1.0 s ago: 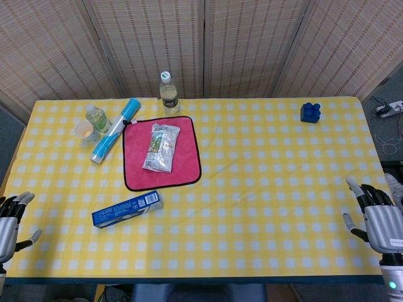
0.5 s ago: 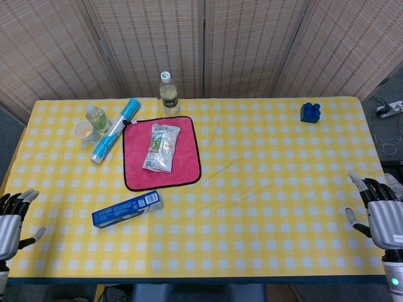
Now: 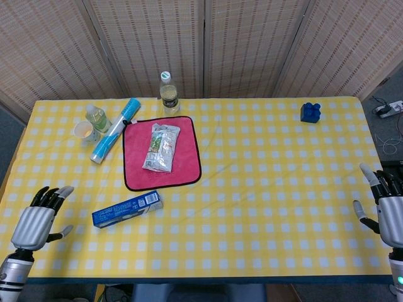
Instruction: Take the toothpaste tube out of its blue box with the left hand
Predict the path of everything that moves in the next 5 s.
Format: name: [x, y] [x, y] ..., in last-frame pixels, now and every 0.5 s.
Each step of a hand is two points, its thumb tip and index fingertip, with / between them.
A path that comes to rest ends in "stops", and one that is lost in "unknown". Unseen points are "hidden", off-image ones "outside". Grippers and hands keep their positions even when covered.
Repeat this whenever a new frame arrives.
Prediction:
blue toothpaste box: [127, 209] [127, 209] [127, 209] [127, 209] [126, 206] [122, 199] [128, 187] [133, 186] [112, 176] [120, 191] [152, 219]
white and pink toothpaste tube: hidden hidden hidden hidden hidden hidden hidden [160, 180] [157, 172] [150, 181] [150, 181]
left hand: [72, 226]/[73, 187] [101, 228]/[108, 191] [101, 232]/[117, 192] [104, 231]/[117, 199] [103, 226]/[113, 199] [101, 215]/[107, 191] [101, 204]/[113, 181] [111, 202]/[124, 186] [87, 200]/[100, 173] [97, 210]/[108, 186] [128, 230]/[140, 208]
right hand: [355, 201]/[361, 164] [360, 203]/[366, 165] [363, 204]/[371, 167] [361, 203]/[368, 167] [362, 204]/[369, 167] [363, 204]/[371, 167] [363, 206]/[371, 169] [366, 209]/[375, 172] [365, 209]/[374, 172] [360, 208]/[367, 171] [362, 208]/[370, 172]

